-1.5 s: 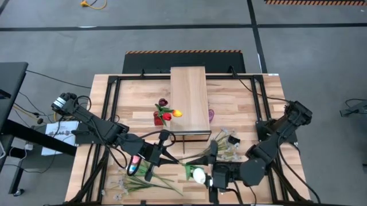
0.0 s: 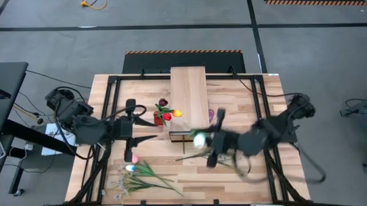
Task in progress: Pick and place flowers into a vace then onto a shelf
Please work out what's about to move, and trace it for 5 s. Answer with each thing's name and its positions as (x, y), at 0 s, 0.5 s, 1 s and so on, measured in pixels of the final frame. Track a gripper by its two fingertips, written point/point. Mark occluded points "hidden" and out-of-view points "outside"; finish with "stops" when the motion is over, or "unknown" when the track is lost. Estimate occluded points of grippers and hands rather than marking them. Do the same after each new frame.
white tulip: (200, 138) (205, 121) (211, 105) (217, 89) (215, 94) (213, 98) (212, 102) (213, 105) (214, 108) (214, 115) (213, 121)
robot's left gripper: (158, 126)/(158, 135) (143, 105)/(144, 114) (134, 105)/(135, 112) (139, 113)/(139, 119) (140, 114)/(140, 120) stops
robot's right gripper: (191, 130)/(191, 130) (206, 91)/(206, 91) (216, 84)/(216, 84) (214, 90)/(214, 90) (213, 99)/(213, 98) (211, 101)/(211, 101) (210, 104)/(210, 104) (210, 107)/(212, 104) (216, 109)/(219, 104) (226, 114)/(228, 108) (232, 123)/(235, 117)

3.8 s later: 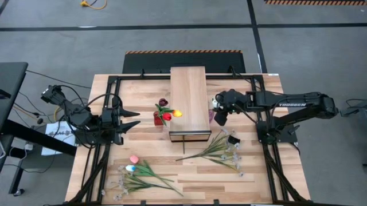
white tulip: (214, 105) (214, 112) (213, 118) (213, 122) stops
robot's left gripper: (140, 115)/(141, 121) (140, 115)/(141, 121) (140, 115)/(141, 121) (142, 123)/(142, 129) (146, 150)/(143, 156) (148, 158)/(146, 163) (142, 163)/(140, 168) (144, 162)/(142, 165) stops
robot's right gripper: (212, 109)/(215, 105) (222, 110)/(225, 104) (231, 120)/(233, 114) (234, 126)/(237, 120) (227, 145)/(230, 139) (217, 168)/(220, 162) (217, 177)/(220, 171) (217, 177)/(220, 172) (216, 176)/(218, 171) (203, 184)/(203, 179) (183, 171)/(183, 167)

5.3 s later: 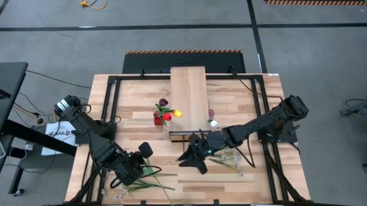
pink tulip: (149, 171) (149, 171) (149, 171) (146, 173) (147, 172) (148, 171) (150, 171) (152, 171) (151, 169) (178, 141) (224, 59)
robot's left gripper: (144, 163)/(144, 163) (145, 163)/(145, 163) (144, 163)/(144, 163) (144, 163)/(144, 163) (144, 163)/(144, 163) (147, 163)/(147, 163) (147, 166)/(147, 166) (150, 170)/(145, 176) (130, 186)/(122, 194) (125, 126)/(125, 137) (120, 103)/(124, 112)
robot's right gripper: (179, 166)/(178, 161) (165, 173)/(165, 165) (154, 172)/(155, 164) (146, 178)/(146, 170) (146, 174)/(147, 167) (146, 172)/(146, 168) (147, 170)/(147, 170) (148, 170)/(148, 170) (148, 167)/(148, 167) (167, 143)/(167, 143) (219, 60)/(219, 60)

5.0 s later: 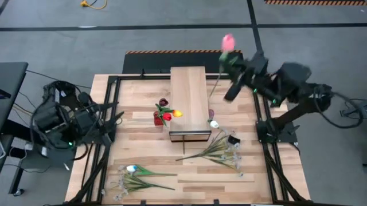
white tulip: (213, 122) (213, 122) (213, 122) (213, 122) (213, 122) (225, 117) (227, 118) (227, 120) stops
pink tulip: (224, 59) (229, 57) (222, 72) (213, 83) (211, 89) (211, 92) (209, 92) (207, 91) (204, 90) stops
robot's left gripper: (120, 103)/(124, 112) (121, 100)/(125, 107) (127, 110)/(131, 118) (129, 114)/(133, 121) (130, 115)/(134, 122) (130, 115)/(134, 122) (130, 115)/(134, 122) (130, 115)/(134, 122) (130, 115)/(134, 122) (131, 118)/(135, 125) (136, 136)/(137, 144)
robot's right gripper: (219, 60)/(219, 60) (226, 57)/(226, 57) (219, 71)/(219, 71) (210, 82)/(210, 82) (208, 88)/(208, 88) (209, 94)/(209, 93) (207, 97)/(208, 95) (207, 101)/(210, 97) (210, 104)/(214, 98) (214, 104)/(217, 97) (211, 125)/(212, 116)

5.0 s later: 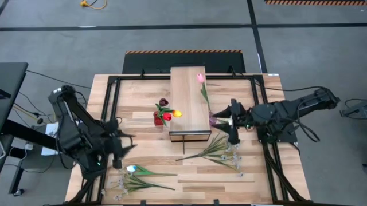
blue and white tulip: (146, 172) (146, 172) (146, 172) (146, 172) (146, 171) (147, 171) (149, 169) (157, 161) (168, 148) (177, 156) (184, 156)
robot's left gripper: (136, 136)/(137, 144) (143, 163)/(141, 170) (146, 170)/(145, 176) (145, 169)/(145, 174) (144, 168)/(144, 174) (144, 170)/(144, 171) (145, 167)/(145, 167) (152, 155)/(152, 156) (162, 146)/(162, 146) (168, 156)/(168, 156) (178, 158)/(178, 158)
robot's right gripper: (211, 125)/(212, 116) (210, 137)/(210, 128) (208, 149)/(209, 140) (212, 156)/(211, 146) (213, 156)/(212, 147) (210, 164)/(208, 154) (209, 166)/(207, 156) (211, 155)/(209, 145) (209, 153)/(208, 142) (202, 153)/(201, 143) (195, 156)/(196, 148)

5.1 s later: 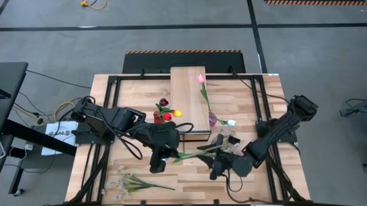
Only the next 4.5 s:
blue and white tulip: (185, 156) (184, 148) (182, 140) (182, 137) stops
robot's left gripper: (179, 157)/(179, 157) (182, 143)/(182, 143) (177, 140)/(177, 140) (178, 139)/(178, 140) (175, 139)/(175, 139) (176, 139)/(176, 139) (175, 139)/(175, 139) (175, 139)/(175, 139) (177, 143)/(177, 145) (176, 143)/(176, 146)
robot's right gripper: (196, 155)/(197, 148) (195, 143)/(196, 140) (192, 139)/(193, 136) (187, 139)/(186, 136) (185, 135)/(185, 133) (182, 138)/(181, 137) (180, 134)/(180, 133) (179, 130)/(179, 130) stops

